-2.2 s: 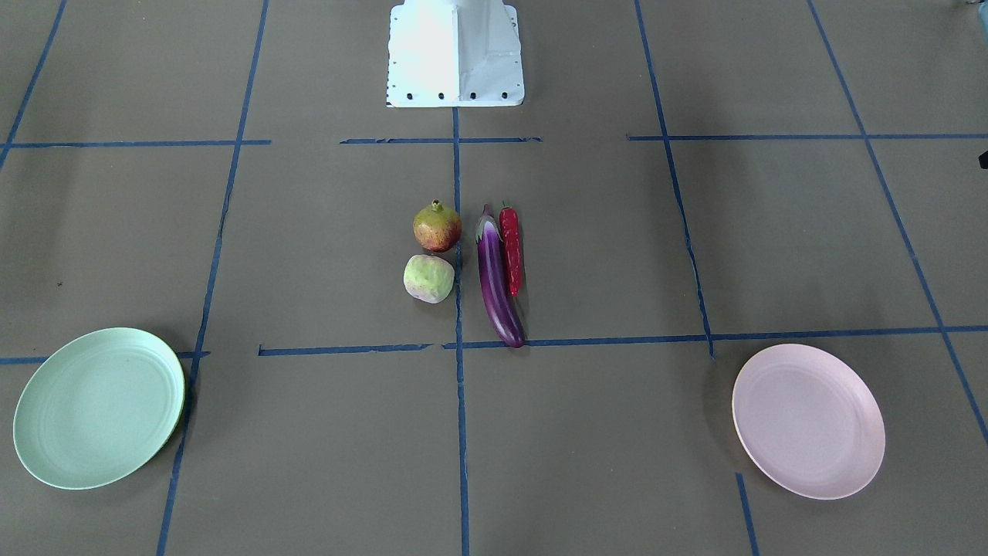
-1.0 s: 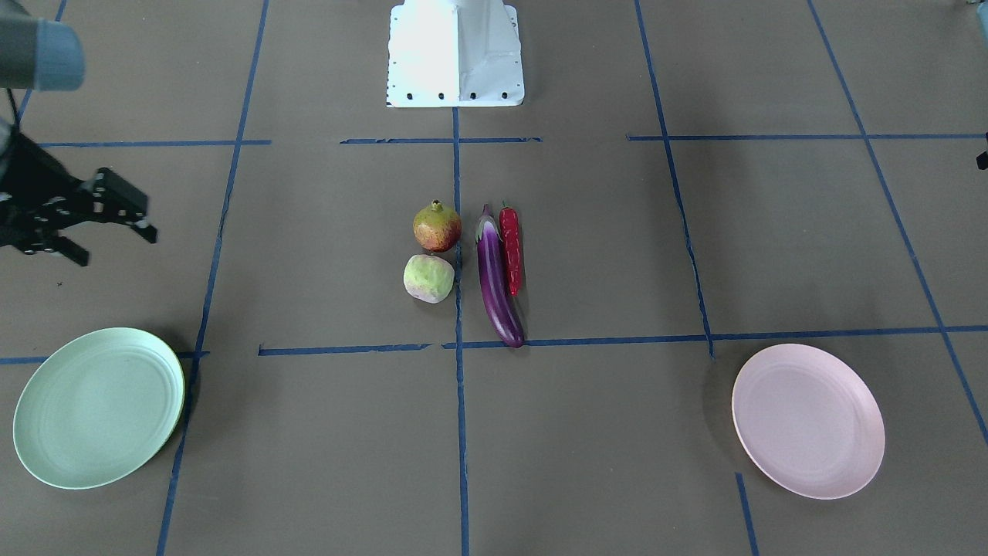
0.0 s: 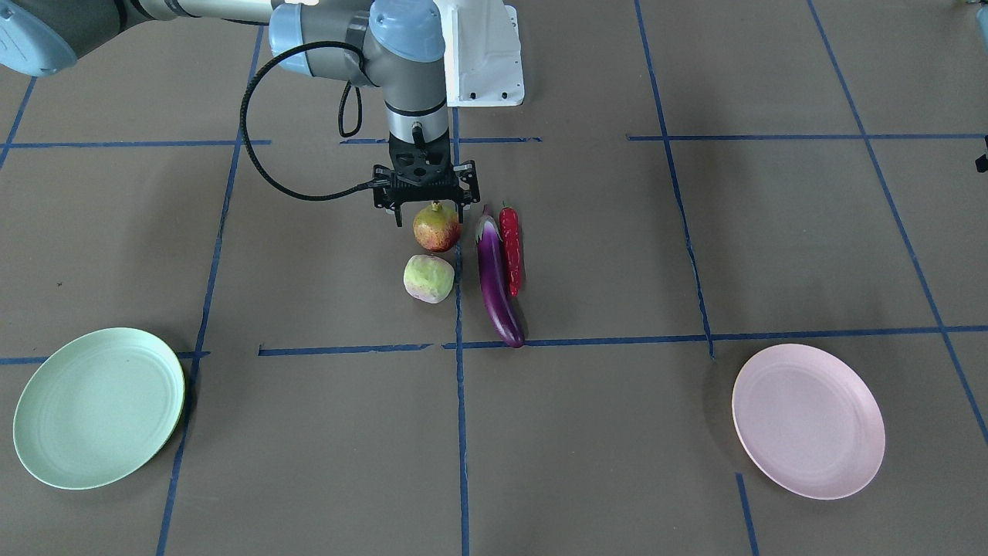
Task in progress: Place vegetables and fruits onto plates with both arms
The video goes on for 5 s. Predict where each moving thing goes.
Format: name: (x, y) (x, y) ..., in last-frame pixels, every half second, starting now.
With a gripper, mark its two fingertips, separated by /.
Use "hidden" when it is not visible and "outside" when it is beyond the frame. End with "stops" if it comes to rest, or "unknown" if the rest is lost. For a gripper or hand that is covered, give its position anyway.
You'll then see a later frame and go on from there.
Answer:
red-green pomegranate: (437, 227) (437, 227) (416, 223) (392, 218) (279, 260) (117, 329) (94, 354) (82, 369) stops
robot's right gripper: (459, 221)/(403, 225) (467, 229)/(414, 231) (460, 230)/(411, 230) (439, 210)/(389, 211) (317, 253)/(258, 263) (147, 320)/(85, 341) (101, 360)/(46, 382) (117, 364)/(52, 389) (227, 352)/(163, 371) (410, 298)/(348, 306) (467, 264)/(411, 268)

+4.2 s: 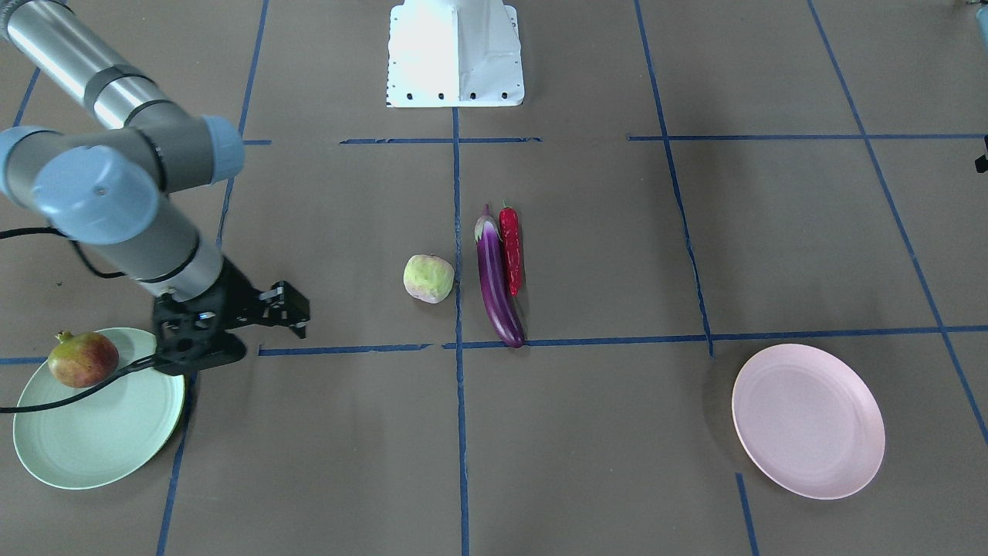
pale green-pink peach: (429, 278) (429, 278) (429, 278) (382, 295) (284, 331) (186, 367) (113, 404) (80, 443) stops
robot's left gripper: outside/(976, 170) outside/(976, 171) outside/(976, 171) outside/(976, 171) outside/(976, 171) outside/(976, 171) outside/(976, 171) outside/(976, 170) outside/(977, 173) outside/(965, 208) (837, 254)/(778, 240)
robot's right gripper: (300, 334)/(237, 349) (454, 275)/(394, 280) (463, 263)/(407, 267) (454, 267)/(407, 269) (433, 290)/(389, 293) (260, 357)/(207, 370) (128, 369)/(73, 391) (114, 368)/(40, 397) outside outside outside

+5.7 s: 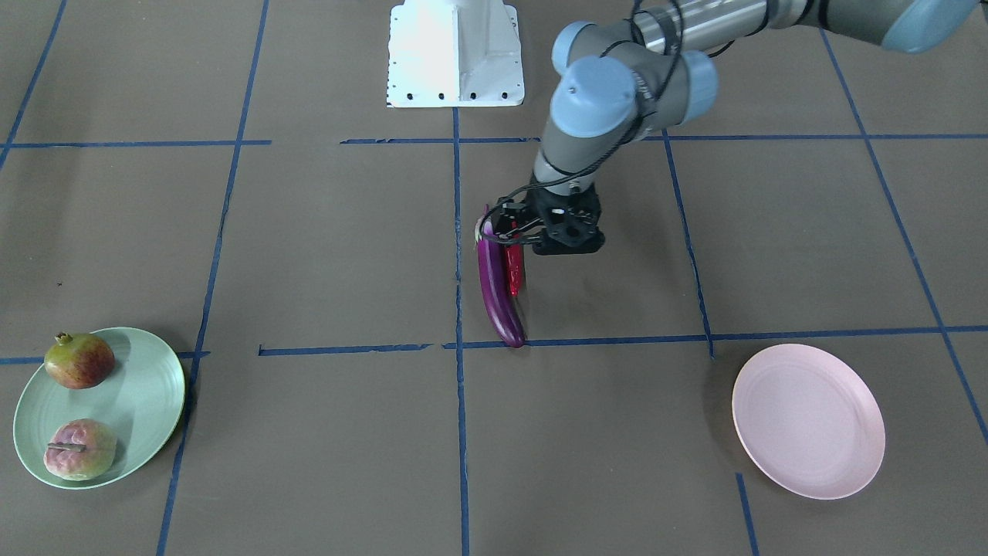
purple eggplant: (496, 281) (496, 281) (496, 281) (544, 307) (647, 363) (723, 395) (774, 406) (826, 417) stops
robot's left gripper: (559, 242)/(505, 243) (507, 249)/(456, 254) (499, 250)/(463, 254) (495, 263)/(476, 265) (597, 313)/(576, 315) (758, 351)/(740, 350) (831, 376)/(814, 375) (866, 381)/(812, 378) (770, 321)/(708, 322) (596, 253)/(543, 261) (532, 234)/(485, 243)

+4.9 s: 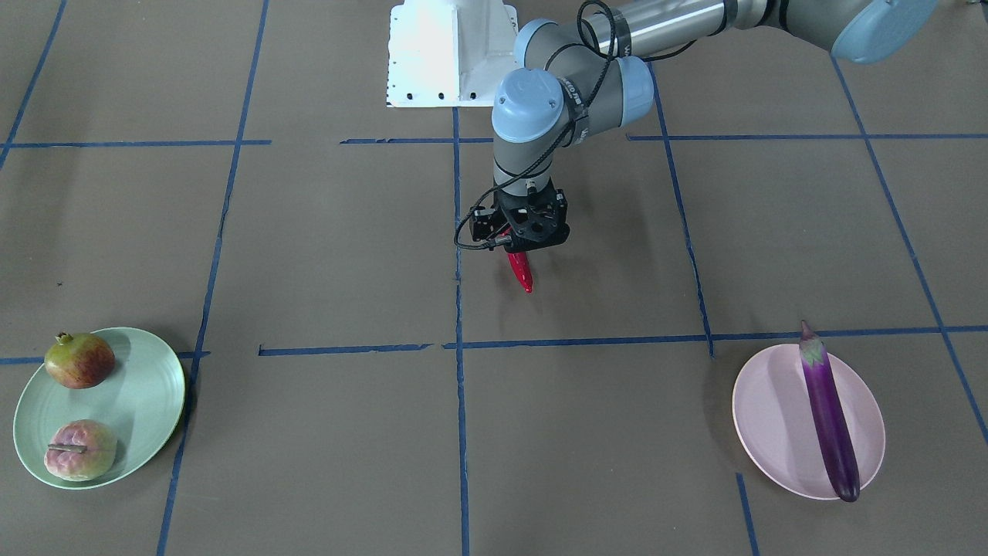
red chili pepper: (514, 249) (514, 249) (522, 251) (595, 294) (736, 378) (799, 419) (790, 421) stops
robot's left gripper: (538, 237)/(490, 246) (520, 232)/(493, 238) (519, 231)/(499, 235) (581, 269)/(564, 273) (760, 362)/(741, 365) (811, 391)/(771, 395) (935, 366)/(866, 358) outside outside outside outside

